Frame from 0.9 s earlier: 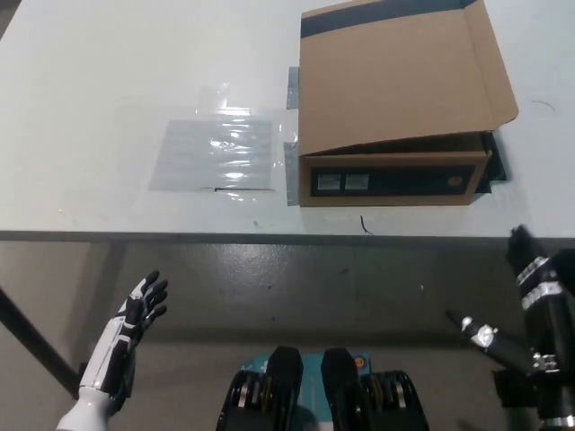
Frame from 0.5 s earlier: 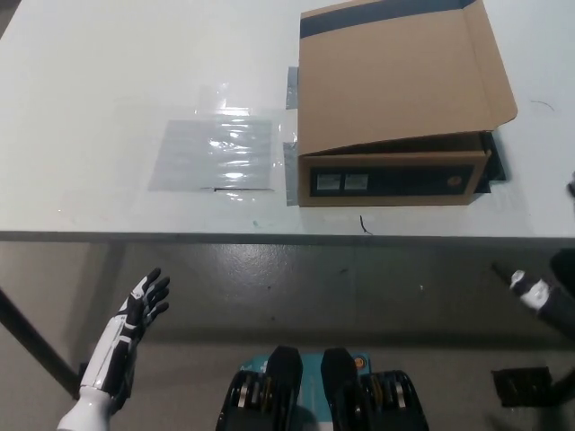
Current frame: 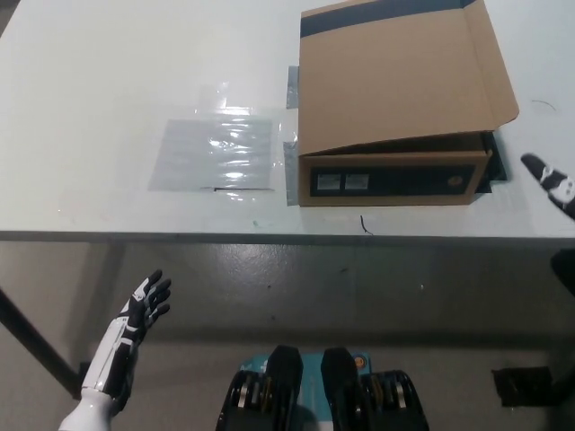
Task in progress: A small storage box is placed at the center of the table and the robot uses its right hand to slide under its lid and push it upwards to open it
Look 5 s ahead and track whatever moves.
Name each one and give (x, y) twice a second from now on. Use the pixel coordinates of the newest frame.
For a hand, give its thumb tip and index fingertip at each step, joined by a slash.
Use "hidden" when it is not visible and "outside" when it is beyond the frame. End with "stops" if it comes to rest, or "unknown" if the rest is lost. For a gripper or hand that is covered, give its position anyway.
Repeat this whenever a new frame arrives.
brown cardboard box lid: (402, 71) (402, 71) (402, 71) (402, 70) (401, 68) (399, 65) (388, 48) (351, 31) (270, 35) (217, 58) (201, 73)
left robot hand: (135, 302)/(160, 271) (135, 304)/(160, 273) (135, 304)/(160, 274) (136, 305)/(161, 275) (137, 306)/(162, 276) (137, 306)/(162, 276) (137, 306)/(163, 275) (137, 305)/(163, 275) (139, 302)/(164, 272) (139, 293)/(164, 264) (141, 289)/(167, 261)
right robot hand: (524, 158)/(573, 83) (521, 101)/(573, 40) (526, 88)/(573, 45) (514, 98)/(572, 56) (505, 98)/(560, 55) (500, 95)/(553, 52) (472, 58)/(521, 20) (400, 13)/(446, 0) (244, 18)/(278, 0) (155, 86)/(183, 31) (145, 117)/(181, 47)

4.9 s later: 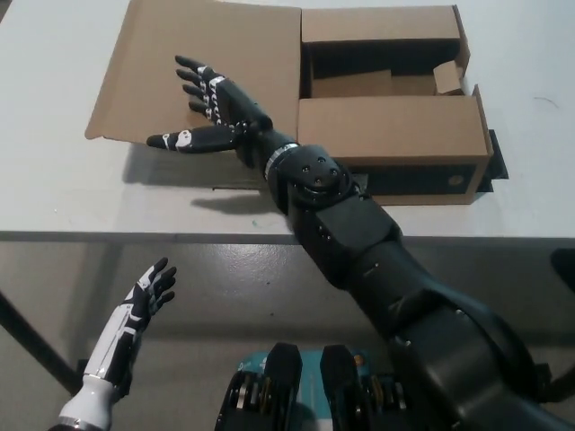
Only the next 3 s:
brown cardboard box lid: (202, 75) (198, 65) stops
right robot hand: (149, 141)/(177, 58) (130, 23)/(199, 0) (246, 27)/(332, 0) (392, 185)/(467, 120) (499, 314)/(565, 222) (458, 324)/(525, 246) (448, 320)/(513, 240)

